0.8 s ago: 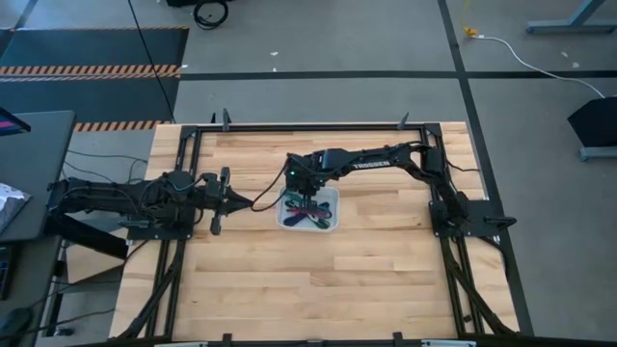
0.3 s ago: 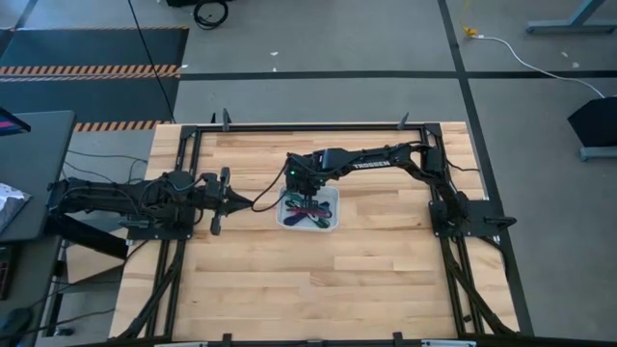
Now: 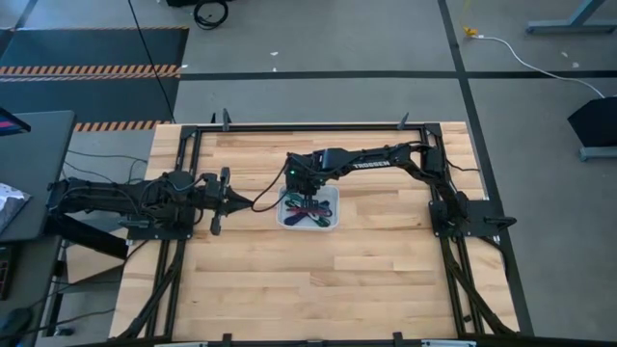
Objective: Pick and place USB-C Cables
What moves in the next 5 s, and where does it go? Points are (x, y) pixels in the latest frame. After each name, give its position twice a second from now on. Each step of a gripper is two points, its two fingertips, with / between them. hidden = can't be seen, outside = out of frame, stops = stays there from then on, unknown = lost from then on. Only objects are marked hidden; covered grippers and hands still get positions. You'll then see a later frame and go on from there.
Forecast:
robot's left gripper: (253, 204)/(253, 205) (253, 204)/(253, 205) (253, 204)/(253, 205) (253, 204)/(253, 206) (244, 200)/(244, 200) (233, 198)/(233, 198) (235, 199)/(235, 199) (236, 197)/(236, 197) (241, 203)/(241, 204) stops
robot's right gripper: (301, 189)/(301, 189) (300, 189)/(300, 189) (300, 193)/(300, 188) (295, 190)/(296, 183) (314, 182)/(315, 180) (354, 189)/(354, 189) (370, 200)/(370, 200) (374, 203)/(374, 203) (373, 202)/(373, 202) (372, 203)/(372, 203) (378, 205)/(378, 205)

